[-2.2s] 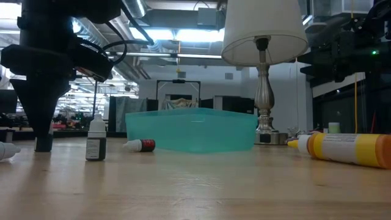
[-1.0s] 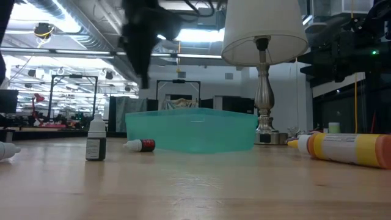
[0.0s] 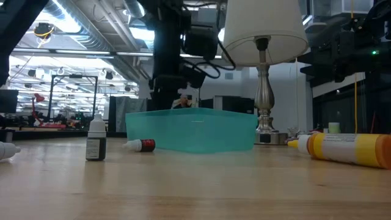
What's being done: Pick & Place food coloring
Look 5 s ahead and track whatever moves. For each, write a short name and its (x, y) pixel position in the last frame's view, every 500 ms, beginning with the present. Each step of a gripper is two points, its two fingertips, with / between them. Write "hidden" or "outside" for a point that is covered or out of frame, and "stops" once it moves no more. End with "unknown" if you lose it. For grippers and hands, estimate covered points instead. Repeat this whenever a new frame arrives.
robot's left gripper: (163, 125)/(164, 126) (155, 134)/(156, 136) (155, 130)/(156, 132) (154, 118)/(155, 120) (145, 87)/(150, 87) (95, 73)/(102, 71) (13, 65)/(6, 62) outside outside outside outside

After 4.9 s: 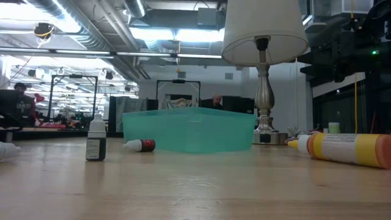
dark food coloring bottle: hidden hidden hidden (119, 58) (159, 72) (176, 103) hidden hidden hidden hidden hidden
robot's left gripper: outside outside outside (87, 54)/(88, 53) (158, 75)/(160, 75) (175, 112)/(177, 113) (164, 133)/(165, 134) (161, 134)/(163, 135) (161, 131)/(164, 133) (170, 104)/(178, 105) (161, 64)/(175, 56)

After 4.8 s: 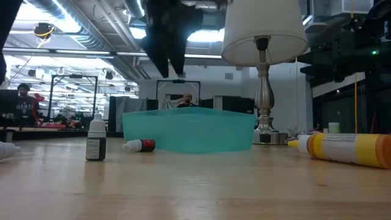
dark green food coloring bottle: (97, 138) (97, 138) (97, 138) (97, 138) (97, 138) (97, 138) (98, 136) (106, 95) (124, 61) (152, 71) hidden
robot's left gripper: (167, 76)/(180, 73) (138, 55)/(152, 41) (122, 76)/(132, 67) (107, 110)/(111, 112) (101, 133)/(102, 141) (103, 135)/(103, 140) (102, 137)/(101, 138) (112, 94)/(112, 92) (119, 54)/(121, 52) (155, 70)/(157, 69) (175, 104)/(177, 104)

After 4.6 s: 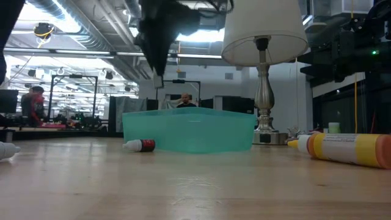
robot's left gripper: (159, 77)/(161, 76) (174, 111)/(176, 111) (175, 131)/(177, 132) (175, 131)/(179, 133) (178, 114)/(186, 115) (163, 73)/(178, 64) (113, 40)/(129, 21) (46, 31)/(48, 0) outside outside outside

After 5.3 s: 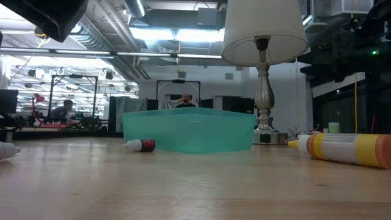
white-labelled food coloring bottle: hidden hidden (62, 53) (119, 60) (159, 70) (181, 88) (187, 103) hidden hidden hidden hidden
robot's left gripper: outside outside (74, 50)/(74, 46) (129, 62)/(129, 60) (160, 76)/(159, 75) (185, 96)/(184, 96) (192, 121)/(191, 122) (184, 137)/(182, 138) (184, 134)/(181, 136) (183, 116)/(181, 119) (199, 60)/(210, 58)

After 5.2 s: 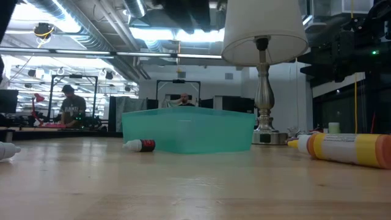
red food coloring bottle: (139, 145) (139, 145) (139, 145) (139, 145) (139, 145) (139, 145) (139, 145) (143, 143) (153, 122) (131, 65) (127, 68)
robot's left gripper: (194, 34)/(208, 30) (145, 8)/outside (76, 72)/(79, 60) (90, 121)/(99, 118) (119, 141)/(136, 141) (133, 148)/(151, 150) (133, 150)/(148, 153) (137, 152)/(143, 153) (148, 124)/(151, 123) (126, 66)/(126, 64) (124, 71)/(124, 70)

